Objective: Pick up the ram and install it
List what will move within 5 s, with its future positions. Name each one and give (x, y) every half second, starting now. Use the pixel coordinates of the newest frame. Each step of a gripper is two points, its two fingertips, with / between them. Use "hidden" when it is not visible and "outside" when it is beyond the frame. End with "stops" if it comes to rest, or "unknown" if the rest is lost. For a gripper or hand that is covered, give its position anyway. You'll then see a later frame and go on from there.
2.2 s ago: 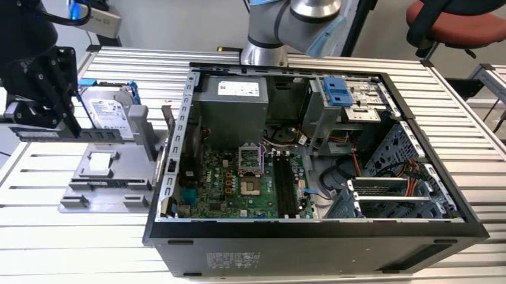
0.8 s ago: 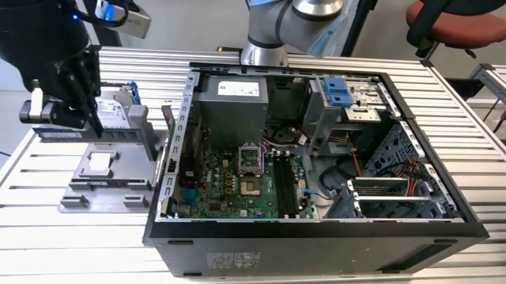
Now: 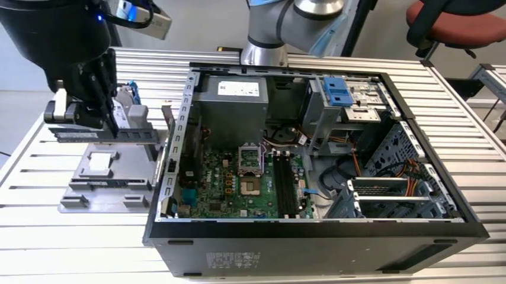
RAM stick: (104, 136) (114, 136) (123, 136) (133, 136) (141, 136) (150, 136) (159, 136) (167, 136) (176, 136) (186, 136) (196, 136)
gripper: (109, 134)/(109, 134) (118, 134)/(118, 134) (128, 134)/(128, 134) (138, 134)/(138, 134) (148, 134)/(148, 134) (156, 134)/(156, 134) (166, 135)/(166, 135) (172, 135)/(172, 135) (181, 135)/(181, 135) (190, 135)/(190, 135) (200, 135)/(200, 135)

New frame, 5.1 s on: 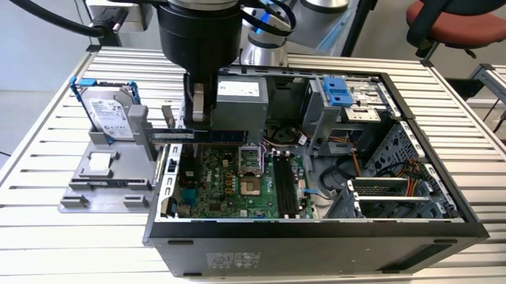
RAM stick: (198, 136) (208, 136) (215, 136) (220, 136) (220, 136) (223, 136) (227, 136) (234, 136) (241, 136) (248, 136) (256, 136)
gripper: (202, 135)/(202, 135) (212, 135)/(212, 135) (222, 135)/(222, 135) (224, 135)/(224, 135) (225, 135)/(225, 135) (227, 136)/(227, 136) (231, 136)/(231, 136) (238, 136)/(238, 136) (245, 136)/(245, 136) (253, 136)/(253, 136) (262, 135)/(262, 135)

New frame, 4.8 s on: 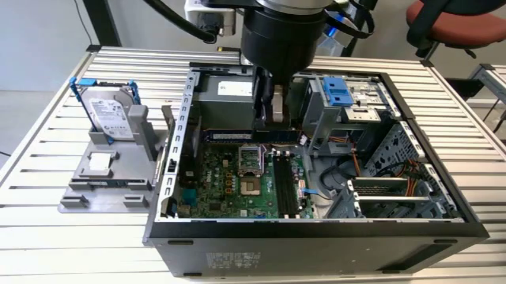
RAM stick: (252, 136) (262, 136) (271, 134) (280, 133) (286, 132) (292, 129) (297, 127) (300, 125) stops
gripper: (258, 136)/(258, 136) (267, 135)/(267, 135) (276, 134)/(276, 134) (284, 132)/(284, 132) (291, 130)/(291, 130) (297, 128)/(297, 128) (302, 126)/(302, 126) (304, 125)/(304, 125) stops

